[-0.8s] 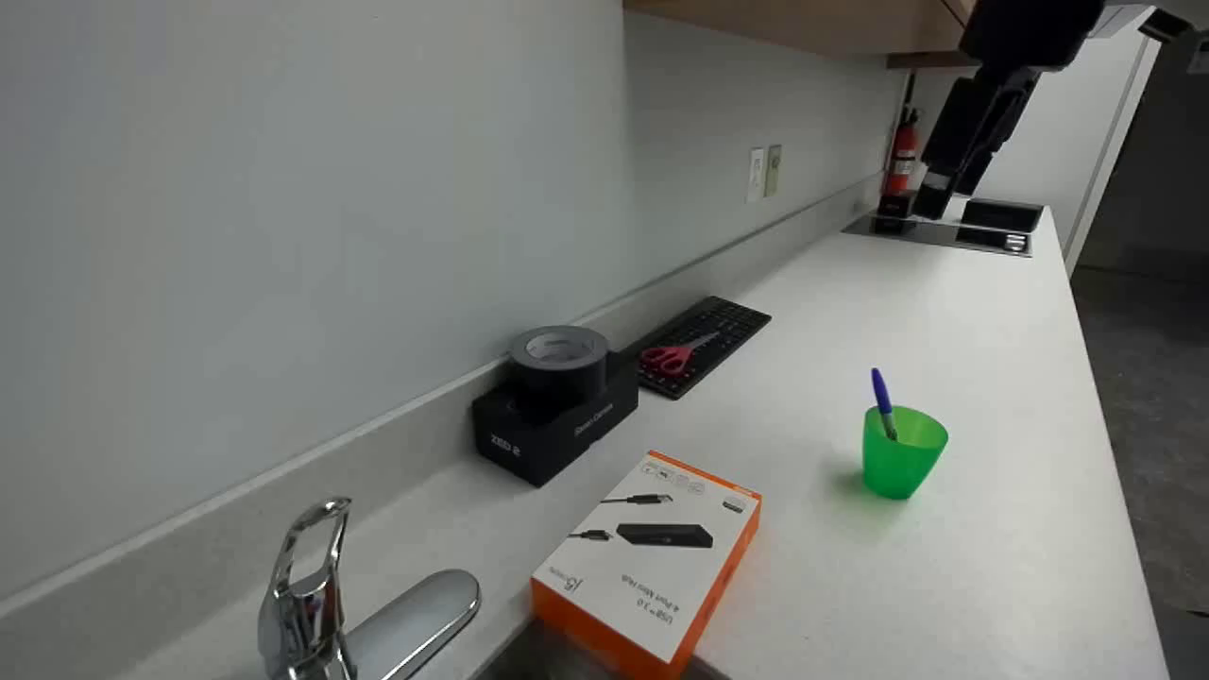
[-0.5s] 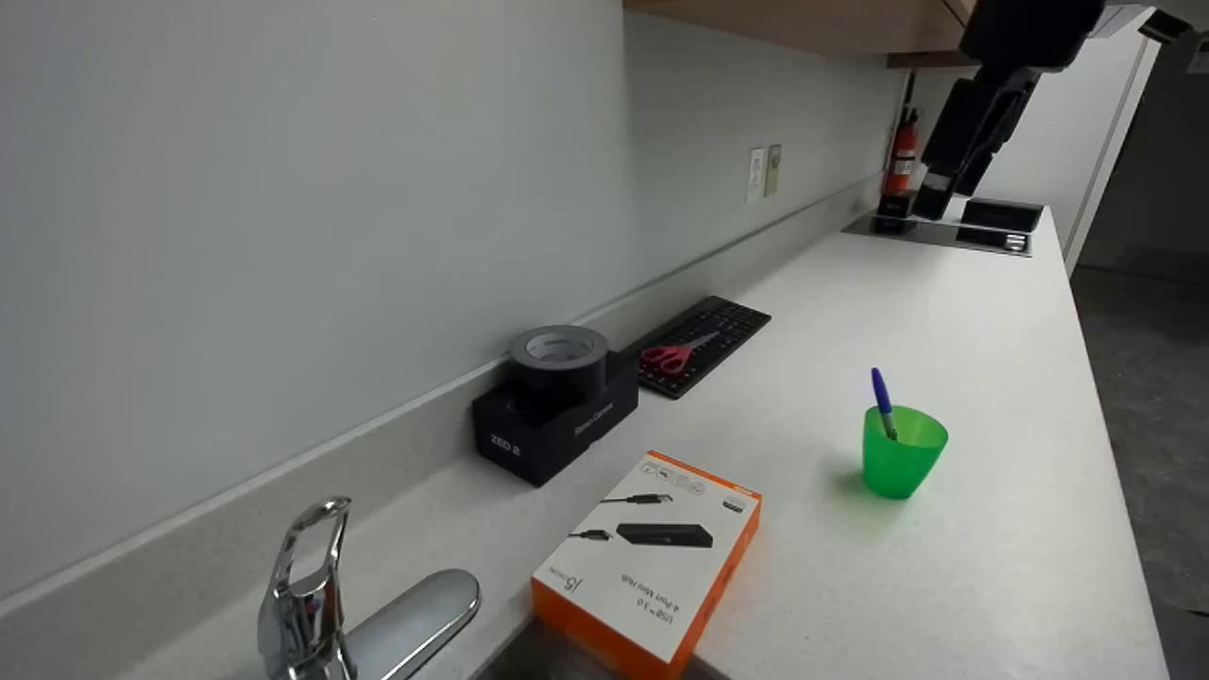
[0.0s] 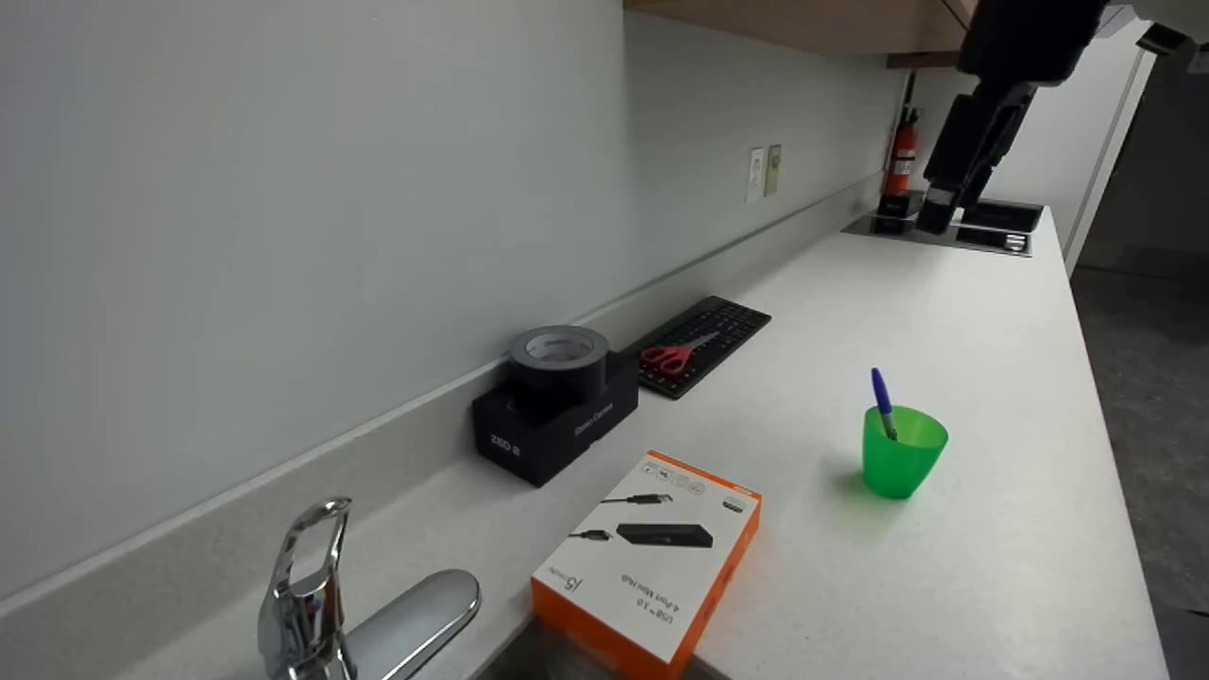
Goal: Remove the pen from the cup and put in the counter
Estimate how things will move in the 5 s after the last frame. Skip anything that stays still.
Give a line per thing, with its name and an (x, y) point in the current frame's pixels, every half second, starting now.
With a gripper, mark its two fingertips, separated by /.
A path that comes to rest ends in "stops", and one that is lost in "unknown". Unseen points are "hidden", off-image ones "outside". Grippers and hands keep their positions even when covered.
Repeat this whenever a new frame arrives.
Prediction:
gray pen with blue cap: (890, 427) (890, 427) (890, 427) (890, 427) (890, 427) (890, 427) (890, 427) (896, 412) (908, 386) (935, 382) (969, 416)
green plastic cup: (903, 451) (903, 451) (903, 451) (903, 451) (903, 451) (903, 451) (903, 451) (910, 443) (921, 429) (918, 431) (912, 436)
gripper: (959, 207)/(930, 232) (957, 293)/(930, 323) (954, 323)/(926, 355) (943, 345)/(914, 378) (906, 390)/(870, 420) (895, 378)/(855, 404) (895, 380)/(863, 399) (892, 372)/(883, 376) (897, 339)/(890, 341) (930, 314)/(925, 317) (950, 337)/(947, 343)

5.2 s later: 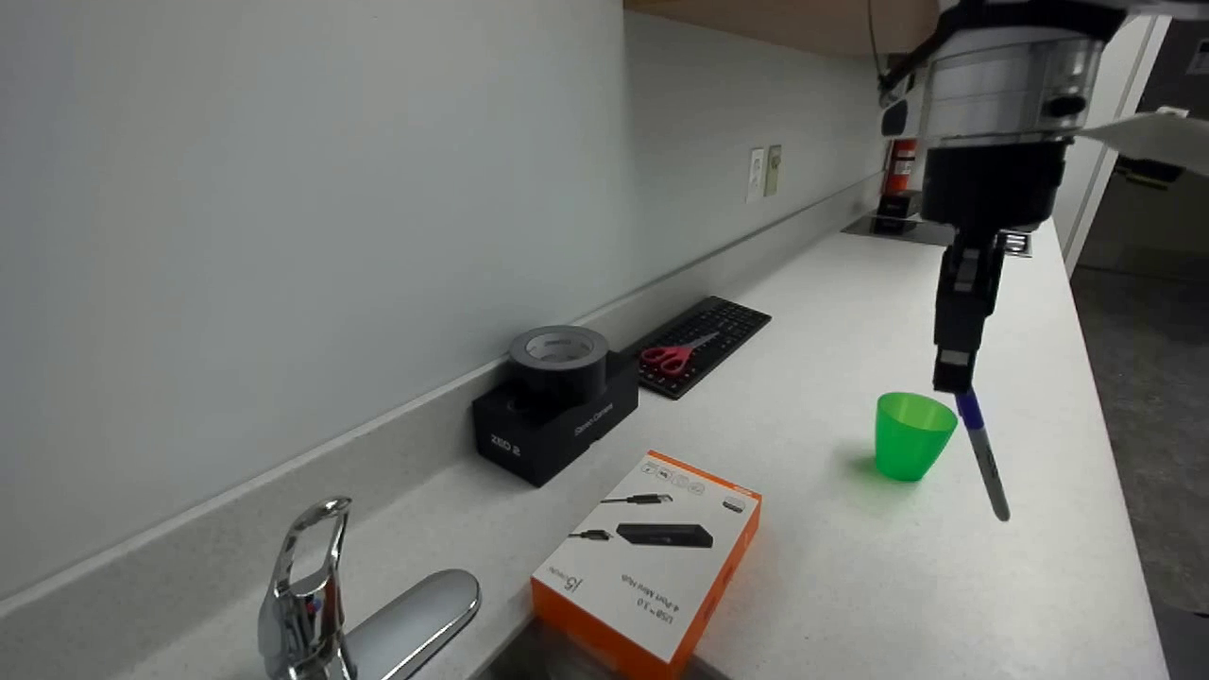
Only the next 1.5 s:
gray pen with blue cap: (982, 448) (985, 552) (944, 578) (929, 580)
gripper: (952, 380)/(950, 386) (932, 504)/(930, 513) (891, 499)/(886, 517) (877, 459)/(862, 506)

